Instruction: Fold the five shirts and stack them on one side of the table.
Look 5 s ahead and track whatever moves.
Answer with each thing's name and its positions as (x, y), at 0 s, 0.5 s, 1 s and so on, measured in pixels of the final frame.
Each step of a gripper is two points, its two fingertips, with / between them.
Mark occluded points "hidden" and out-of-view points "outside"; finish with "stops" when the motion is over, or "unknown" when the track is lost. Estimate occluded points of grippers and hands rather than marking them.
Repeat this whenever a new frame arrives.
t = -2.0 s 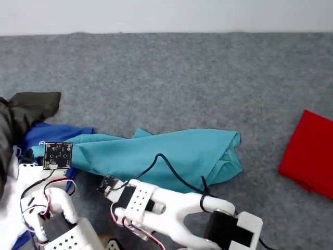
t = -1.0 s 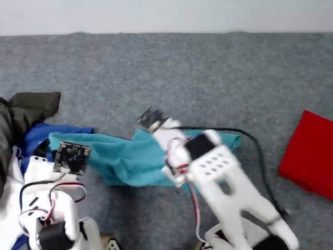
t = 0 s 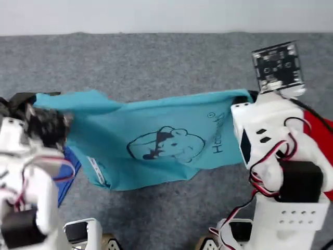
teal T-shirt: (151, 138) (159, 110) (166, 90) (173, 81) (168, 91) (160, 111) (163, 121) (167, 131) (163, 123) (159, 119) (155, 121)
left gripper: (34, 97)/(41, 101) (43, 47)/(48, 52) (34, 13)/(42, 21) (25, 3)/(35, 11) (19, 20)/(26, 26) (13, 48)/(16, 53) (47, 43)/(50, 48) (81, 39)/(84, 44) (87, 29)/(91, 34) (84, 30)/(88, 34) (82, 39)/(86, 43)
right gripper: (248, 92)/(240, 97) (273, 51)/(264, 58) (307, 35)/(297, 41) (332, 34)/(323, 39) (332, 54)/(321, 59) (319, 83)/(308, 87) (293, 79)/(285, 83) (267, 75)/(262, 79) (249, 55)/(245, 59) (240, 52)/(235, 56) (232, 57)/(228, 61)

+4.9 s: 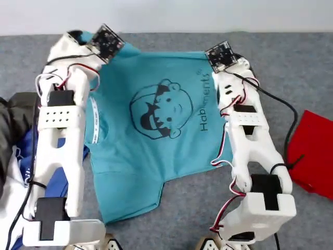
teal T-shirt: (155, 119) (156, 130) (158, 141) (159, 142) (159, 132) (156, 130) (156, 130) (156, 129) (152, 128) (155, 128) (157, 141)
left gripper: (81, 32)/(85, 36) (86, 68)/(90, 71) (91, 103)/(95, 105) (91, 118)/(94, 119) (80, 104)/(83, 105) (71, 95)/(74, 97) (72, 91)/(75, 93) (73, 87)/(76, 90) (65, 85)/(69, 87) (75, 88)/(79, 90) (86, 114)/(89, 116)
right gripper: (231, 54)/(227, 58) (235, 66)/(231, 70) (240, 78)/(236, 81) (242, 73)/(237, 77) (239, 57)/(234, 61) (235, 59)/(230, 63) (232, 57)/(228, 62) (229, 56)/(225, 60) (218, 56)/(214, 60) (224, 46)/(219, 51) (229, 71)/(225, 75)

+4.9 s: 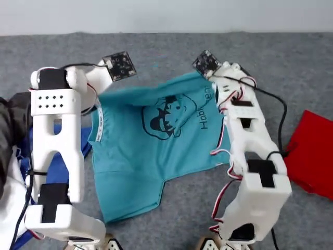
teal T-shirt: (157, 139) (157, 148) (155, 152) stops
left gripper: (85, 108)/(89, 110) (89, 143)/(93, 144) (96, 190)/(100, 191) (95, 192)/(101, 194) (88, 185)/(103, 190) (87, 162)/(105, 169) (88, 144)/(106, 151) (88, 138)/(106, 144) (93, 137)/(101, 141) (89, 130)/(105, 133) (87, 129)/(94, 131)
right gripper: (230, 66)/(225, 70) (228, 91)/(224, 95) (233, 118)/(228, 122) (244, 131)/(237, 137) (261, 128)/(241, 142) (260, 124)/(237, 138) (249, 118)/(228, 128) (239, 110)/(221, 117) (239, 109)/(231, 114) (235, 108)/(218, 115) (232, 116)/(225, 120)

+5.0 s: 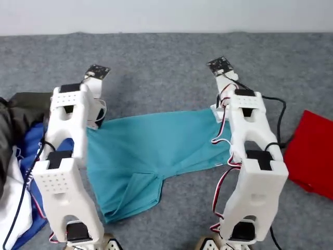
left gripper: (87, 129)/(94, 131) (80, 122)/(95, 124) (63, 123)/(80, 122) (59, 131)/(74, 129) (59, 131)/(74, 129) (59, 132)/(74, 129) (59, 132)/(74, 130) (38, 146)/(53, 142) (18, 159)/(32, 154) (5, 173)/(19, 168) (9, 181)/(23, 176)
right gripper: (232, 116)/(225, 120) (232, 122)/(217, 128) (237, 136)/(220, 142) (247, 136)/(228, 141) (239, 141)/(222, 144) (241, 149)/(227, 152) (243, 158)/(233, 160) (230, 157)/(219, 161) (217, 155)/(206, 161) (186, 164)/(178, 173) (150, 175)/(145, 187)

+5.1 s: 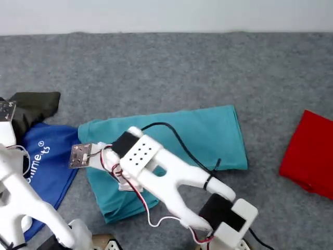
right gripper: (144, 177)/(140, 189) (143, 186)/(140, 193) (140, 173)/(138, 177) (160, 156)/(157, 159) (153, 157)/(148, 165) (148, 170)/(143, 182) (150, 190)/(147, 203) (144, 196)/(143, 205) (138, 194)/(137, 198) (130, 171)/(129, 175) (124, 145)/(122, 149)

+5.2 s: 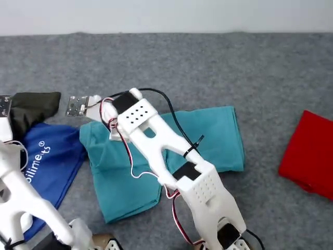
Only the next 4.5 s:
left gripper: (8, 177)/(22, 172) (8, 177)/(22, 172) (24, 169)/(40, 166) (36, 167)/(53, 166) (76, 164)/(93, 168) (86, 159)/(96, 162) (89, 152)/(96, 154) (69, 146)/(79, 146) (29, 154)/(42, 152) (10, 164)/(22, 160)
right gripper: (121, 134)/(119, 138) (128, 129)/(123, 139) (145, 135)/(139, 145) (187, 146)/(179, 154) (209, 164)/(200, 170) (213, 164)/(205, 168) (217, 160)/(208, 165) (204, 157)/(195, 164) (163, 177)/(157, 187) (133, 200)/(131, 212)

